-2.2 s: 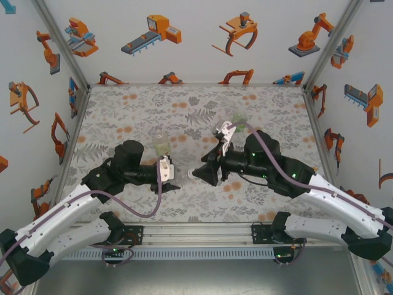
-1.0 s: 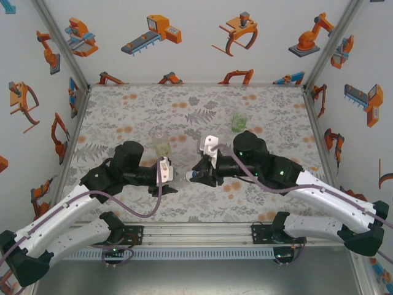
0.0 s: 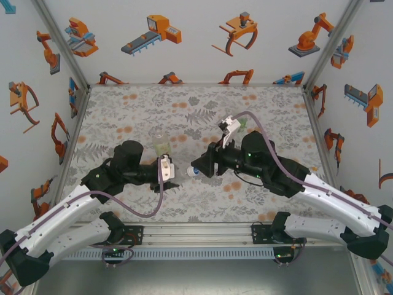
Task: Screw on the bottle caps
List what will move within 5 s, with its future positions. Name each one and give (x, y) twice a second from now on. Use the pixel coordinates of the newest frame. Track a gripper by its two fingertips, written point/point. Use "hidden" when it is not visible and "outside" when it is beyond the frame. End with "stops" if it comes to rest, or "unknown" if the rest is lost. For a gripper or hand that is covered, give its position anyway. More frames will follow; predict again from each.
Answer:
robot's right gripper: (193, 151)/(201, 145) (188, 176)/(189, 162) (187, 172)/(189, 163) (194, 153)/(198, 155) (193, 144)/(202, 142) (188, 175)/(190, 160) (187, 177)/(187, 168) (186, 162)/(188, 160) (190, 152)/(199, 156) stops

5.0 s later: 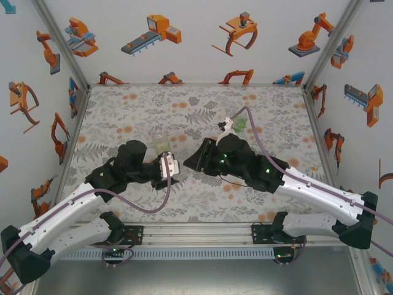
clear plastic bottle: (173, 171) (174, 170) (175, 168) (191, 153) (213, 131) (219, 127) stops
robot's left gripper: (182, 165)/(184, 179) (182, 163)/(184, 177) (182, 162)/(184, 175) (176, 152)/(183, 175) (152, 147)/(169, 161) (143, 152)/(160, 160) (141, 154)/(158, 159) (140, 157)/(156, 159) (152, 171)/(166, 171) (155, 164)/(168, 165) (155, 166)/(168, 167)
robot's right gripper: (190, 151)/(198, 154) (191, 149)/(198, 152) (192, 148)/(198, 151) (209, 130)/(216, 132) (216, 104)/(224, 104) (216, 107)/(222, 106) (215, 108)/(225, 105) (215, 103)/(227, 101) (220, 101)/(233, 99) (223, 109)/(236, 108) (223, 111)/(236, 110)

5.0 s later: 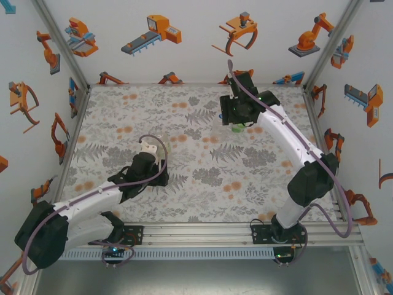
bottle with pale yellow-green label: (161, 146) (161, 146) (161, 146) (161, 146) (161, 146) hidden hidden (161, 146) (168, 144) (180, 142) (190, 143)
robot's left gripper: (155, 166)/(168, 167) (155, 169)/(168, 170) (170, 175)/(183, 178) (217, 178)/(228, 186) (219, 163)/(231, 171) (174, 140)/(190, 147) (133, 137)/(154, 140) (128, 142)/(149, 146) (129, 144)/(150, 148) (136, 143)/(157, 149) (158, 146)/(172, 165)
robot's right gripper: (224, 111)/(236, 110) (223, 115)/(236, 114) (225, 115)/(237, 113) (227, 117)/(239, 116) (237, 110)/(251, 110) (209, 131)/(219, 129) (168, 146)/(179, 133) (153, 141)/(162, 128) (156, 138)/(162, 129) (171, 127)/(178, 117) (183, 139)/(187, 126)

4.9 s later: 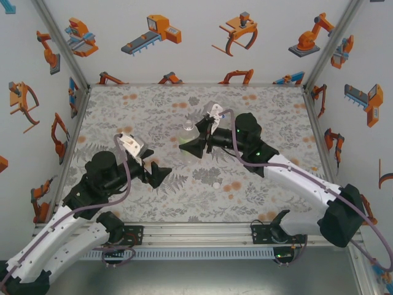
bottle with pale yellow-green label: (189, 141) (192, 154) (185, 157) (185, 156) (174, 146) (167, 143) (165, 149) stops
robot's left gripper: (154, 145)/(170, 161) (173, 149)/(180, 176) (191, 149)/(190, 173) (196, 156)/(193, 172) (184, 148)/(186, 161) (169, 144)/(175, 157) (164, 146)/(171, 158) stops
robot's right gripper: (181, 137)/(186, 124) (185, 150)/(187, 135) (180, 156)/(178, 140) (180, 157)/(179, 141) (195, 140)/(205, 124) (210, 145)/(221, 143) (212, 165)/(222, 164) (211, 174)/(219, 173) (210, 174)/(218, 173) (210, 176)/(218, 175) (207, 176)/(211, 176)

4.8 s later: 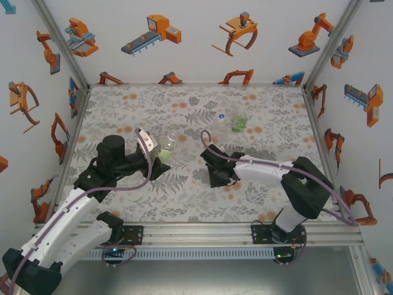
bottle with pale yellow-green label: (166, 151) (166, 151) (166, 151) (166, 151) (166, 151) (167, 151) (169, 156) (173, 168) (174, 173) stops
white cap: hidden hidden (214, 187) (214, 187) (214, 187) hidden hidden (200, 165) (197, 167) (192, 170) (190, 172)
robot's left gripper: (165, 148)/(172, 160) (165, 148)/(172, 160) (165, 148)/(172, 160) (165, 149)/(172, 160) (166, 149)/(172, 161) (166, 149)/(172, 161) (169, 152)/(175, 165) (176, 165)/(178, 180) (176, 169)/(177, 184) stops
robot's right gripper: (210, 176)/(214, 176) (206, 174)/(211, 175) (218, 173)/(226, 175) (206, 173)/(217, 173) (207, 177)/(216, 177) (207, 178)/(214, 177) (204, 167)/(211, 166) (198, 157)/(202, 151) (191, 168)/(192, 159) (186, 170)/(186, 161) (187, 173)/(186, 164)

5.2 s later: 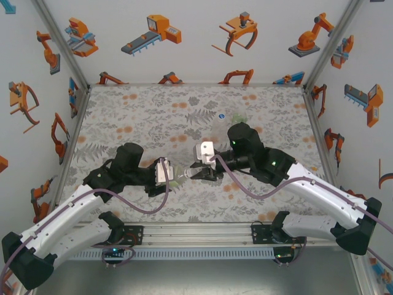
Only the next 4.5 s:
robot's right gripper: (187, 175)/(186, 165) (184, 172)/(184, 163) (183, 160)/(187, 156) (188, 156)/(193, 159) (185, 151)/(195, 154) (187, 150)/(198, 144) (190, 176)/(191, 158) (186, 177)/(185, 164) (184, 175)/(184, 166) (187, 156)/(193, 156)

